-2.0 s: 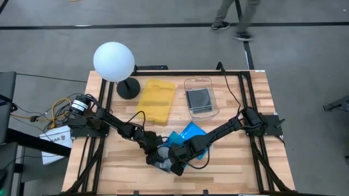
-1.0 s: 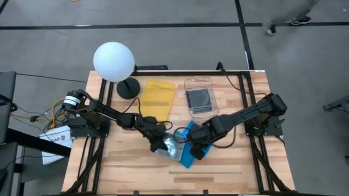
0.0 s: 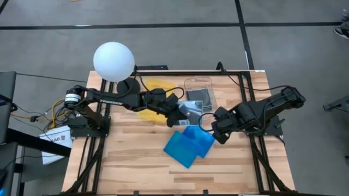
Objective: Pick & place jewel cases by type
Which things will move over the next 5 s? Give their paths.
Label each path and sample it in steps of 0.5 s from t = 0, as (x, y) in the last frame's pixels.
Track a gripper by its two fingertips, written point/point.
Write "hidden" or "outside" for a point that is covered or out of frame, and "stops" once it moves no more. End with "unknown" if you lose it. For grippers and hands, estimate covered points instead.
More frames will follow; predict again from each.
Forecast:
silver-gray sleeved jewel case: (189, 113) (189, 103) (196, 94) (197, 95) (197, 96) (197, 97) stops
robot's left gripper: (187, 116)/(187, 118) (187, 107)/(187, 108) (196, 97)/(197, 98) (196, 92)/(198, 91) (198, 97)/(199, 96) (197, 97)/(199, 97) (197, 98)/(201, 97) (194, 99)/(198, 98) (195, 96)/(198, 94) (189, 97)/(192, 97) (192, 94)/(194, 94)
robot's right gripper: (225, 127)/(225, 127) (232, 121)/(232, 121) (232, 118)/(232, 118) (233, 115)/(233, 115) (232, 114)/(232, 114) (232, 113)/(232, 113) (231, 114)/(231, 114) (230, 114)/(230, 114) (228, 113)/(228, 113) (227, 112)/(227, 112) (227, 111)/(227, 111)

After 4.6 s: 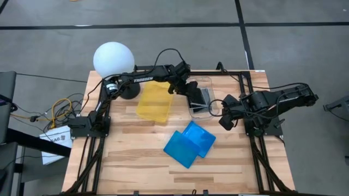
robot's left gripper: (190, 96)/(193, 96) (192, 93)/(195, 93) (194, 92)/(197, 92) (197, 95)/(199, 95) (195, 96)/(198, 95) (189, 90)/(192, 90) (189, 88)/(192, 89) (186, 105)/(188, 110) (191, 121)/(192, 126) (187, 124)/(188, 127) (179, 127)/(180, 130)
robot's right gripper: (227, 112)/(227, 112) (227, 110)/(227, 110) (226, 108)/(226, 108) (226, 108)/(226, 108) (226, 108)/(226, 108) (225, 108)/(225, 108) (224, 108)/(224, 108) (223, 112)/(223, 112) (226, 123)/(226, 123) (227, 125)/(227, 125) (222, 132)/(222, 132)

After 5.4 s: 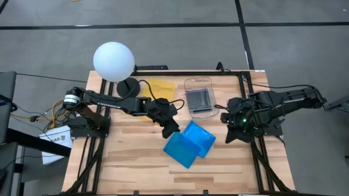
robot's left gripper: (179, 127)/(180, 131) (173, 131)/(173, 134) (167, 139)/(167, 143) (163, 140)/(163, 144) (164, 143)/(165, 148) (166, 144)/(167, 149) (169, 143)/(170, 147) (170, 146)/(172, 149) (174, 146)/(176, 149) stops
robot's right gripper: (227, 143)/(227, 143) (210, 142)/(210, 142) (208, 152)/(209, 149) (205, 164)/(208, 161) (199, 168)/(202, 166) (197, 167)/(200, 165) (196, 162)/(199, 159) (196, 160)/(198, 158) (193, 156)/(196, 154) (187, 151)/(189, 148) (186, 153)/(188, 150)

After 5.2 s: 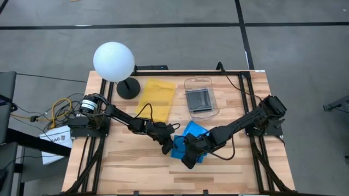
teal sleeved jewel case: (188, 149) (188, 148) (188, 129) (178, 117) (168, 105) (158, 93) (156, 95) (156, 98) stops
robot's left gripper: (177, 146)/(177, 147) (177, 146)/(177, 147) (176, 131)/(176, 132) (168, 110)/(168, 111) (164, 102)/(165, 102) (154, 103)/(155, 102) (153, 104)/(154, 103) (155, 107)/(156, 106) stops
robot's right gripper: (186, 157)/(188, 153) (206, 158)/(208, 153) (223, 150)/(225, 146) (223, 143)/(225, 139) (221, 136)/(223, 132) (223, 134)/(225, 130) (220, 129)/(222, 126) (216, 129)/(218, 125) stops

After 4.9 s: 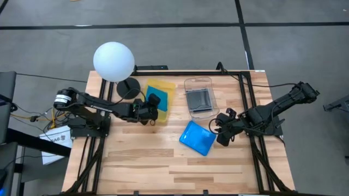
robot's left gripper: (156, 106)/(157, 105) (157, 108)/(159, 105) (156, 110)/(160, 105) (160, 106)/(165, 103) (170, 111)/(174, 114) (170, 115)/(172, 122) (168, 119)/(169, 126) (161, 122)/(162, 129) (160, 127)/(160, 133) (163, 124)/(165, 129) (167, 114)/(170, 120)
robot's right gripper: (215, 130)/(217, 126) (214, 130)/(216, 127) (214, 131)/(215, 127) (214, 131)/(215, 127) (215, 139)/(217, 136) (212, 126)/(216, 126) (214, 121)/(218, 122) (213, 123)/(217, 124) (211, 130)/(215, 130) (213, 138)/(215, 135) (207, 139)/(210, 136)

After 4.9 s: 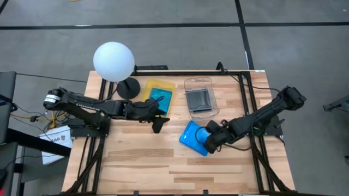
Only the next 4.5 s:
bright blue sleeved jewel case: (197, 138) (195, 139) (192, 143) (191, 148) stops
robot's left gripper: (167, 113)/(170, 119) (170, 125)/(173, 130) (171, 129)/(176, 133) (171, 142)/(175, 146) (172, 147)/(176, 151) (178, 147)/(182, 151) stops
robot's right gripper: (209, 139)/(211, 136) (204, 139)/(207, 136) (198, 149)/(199, 145) (200, 153)/(200, 149) (200, 154)/(201, 149) (198, 153)/(198, 149) (194, 147)/(194, 143) (213, 157)/(213, 155) (211, 160)/(211, 160) (205, 157)/(205, 157)

